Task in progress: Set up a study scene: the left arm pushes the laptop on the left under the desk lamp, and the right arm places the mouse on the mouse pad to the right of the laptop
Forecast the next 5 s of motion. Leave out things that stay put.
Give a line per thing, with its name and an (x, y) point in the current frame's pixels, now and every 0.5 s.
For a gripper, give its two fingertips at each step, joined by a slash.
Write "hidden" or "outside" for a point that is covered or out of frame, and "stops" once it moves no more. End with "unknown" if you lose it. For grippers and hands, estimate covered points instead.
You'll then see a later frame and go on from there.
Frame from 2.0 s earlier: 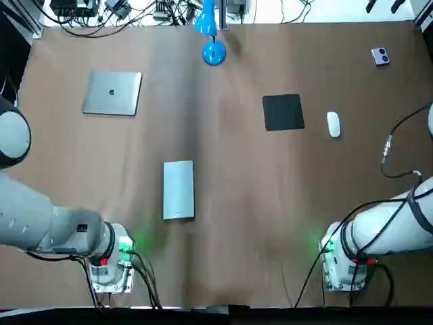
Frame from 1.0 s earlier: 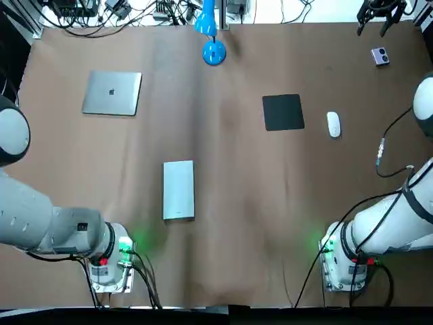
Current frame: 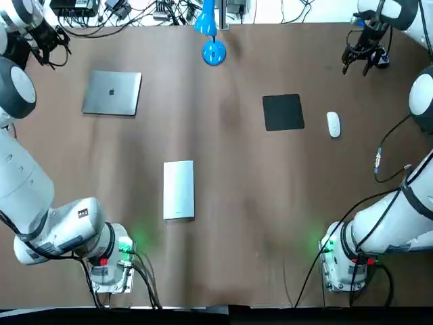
silver laptop: (112, 93) (112, 93) (112, 93) (112, 93) (112, 93) (115, 93) (121, 91) (126, 89) (134, 87) (143, 85) (154, 85)
white computer mouse: (334, 125) (334, 125) (334, 125) (334, 125) (334, 125) (334, 125) (334, 125) (334, 124) (334, 122) (328, 111) (311, 99)
left gripper: (54, 69)/(70, 53) (69, 82)/(77, 63) (75, 94)/(79, 75) (78, 98)/(81, 79) (80, 102)/(83, 83) (85, 103)/(88, 84) (92, 102)/(95, 83) (99, 101)/(102, 83) (107, 101)/(110, 82) (116, 98)/(119, 79) (128, 97)/(130, 79)
right gripper: (344, 74)/(364, 76) (337, 93)/(356, 96) (331, 109)/(349, 111) (329, 115)/(347, 117) (327, 118)/(345, 120) (327, 120)/(344, 121) (328, 121)/(342, 122) (328, 122)/(340, 122) (327, 119)/(340, 120) (321, 108)/(335, 109) (304, 96)/(318, 97)

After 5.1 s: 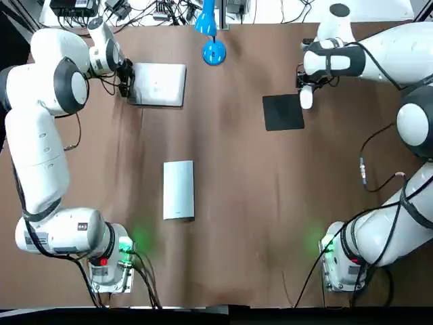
silver laptop: (157, 85) (165, 85) (179, 86) (196, 90) (208, 94) (217, 96) (225, 99) stops
white computer mouse: (306, 96) (299, 96) (293, 102) (288, 106) (286, 108) stops
left gripper: (131, 97)/(133, 79) (139, 98)/(142, 79) (153, 100)/(155, 81) (168, 103)/(171, 85) (181, 108)/(183, 89) (190, 112)/(191, 92) (198, 116)/(199, 96) (197, 114)/(198, 95) (180, 100)/(183, 81) (157, 80)/(161, 60) (132, 69)/(145, 53)
right gripper: (299, 93)/(313, 94) (292, 93)/(306, 94) (286, 98)/(299, 100) (282, 102)/(295, 104) (280, 104)/(293, 105) (279, 105)/(292, 106) (277, 105)/(292, 106) (275, 102)/(293, 104) (287, 78)/(306, 80) (303, 44)/(325, 46) (329, 21)/(353, 25)

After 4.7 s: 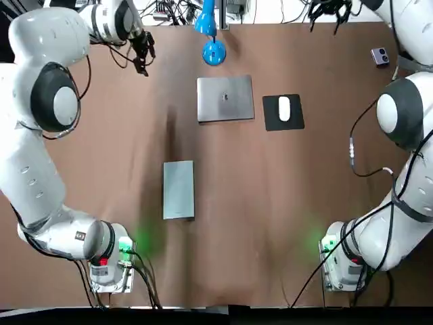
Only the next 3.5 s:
left gripper: (147, 76)/(154, 57) (125, 65)/(140, 50) (116, 43)/(135, 33) (88, 33)/(105, 24) (70, 26)/(86, 18) (65, 22)/(82, 14) (61, 18)/(77, 10) (60, 17)/(76, 9)
right gripper: (311, 32)/(334, 35) (337, 17)/(361, 21) (351, 14)/(375, 18) (355, 11)/(379, 13) (358, 10)/(383, 10) (360, 10)/(385, 11) stops

